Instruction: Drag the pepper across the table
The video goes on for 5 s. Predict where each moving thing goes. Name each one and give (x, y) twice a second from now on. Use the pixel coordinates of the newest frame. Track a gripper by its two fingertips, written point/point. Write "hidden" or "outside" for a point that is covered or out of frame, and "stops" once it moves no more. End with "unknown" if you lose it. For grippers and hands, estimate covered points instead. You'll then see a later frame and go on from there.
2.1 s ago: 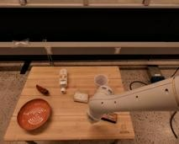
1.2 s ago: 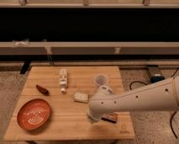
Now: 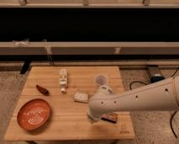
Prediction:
robot's right gripper: (93, 119)/(89, 126) (88, 114)/(84, 121) (77, 104)/(72, 115) (70, 95)/(62, 113) (61, 91)/(54, 109) (54, 90)/(49, 105) (49, 95)/(47, 100) (49, 93)/(47, 99) (50, 89)/(46, 101) (50, 87)/(46, 100) (50, 86)/(46, 99)

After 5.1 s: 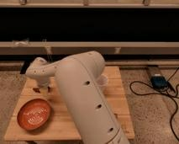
dark red pepper: (42, 90) (42, 90) (42, 90) (43, 90) (47, 92) (54, 94) (61, 97) (68, 100) (73, 103) (77, 106) (81, 108)
white sponge: hidden hidden hidden hidden hidden (81, 97) (81, 97) (84, 97) (85, 97) (85, 96) (86, 96)
robot's right gripper: (50, 85)/(46, 98) (51, 85)/(48, 96) (52, 89)/(51, 91) (52, 91)/(52, 92) (57, 94)/(56, 95) (63, 95)/(62, 96) (70, 98)/(69, 99) (77, 101)/(77, 102) (85, 102)/(83, 108) (90, 97)/(85, 113) (93, 95)/(88, 112)

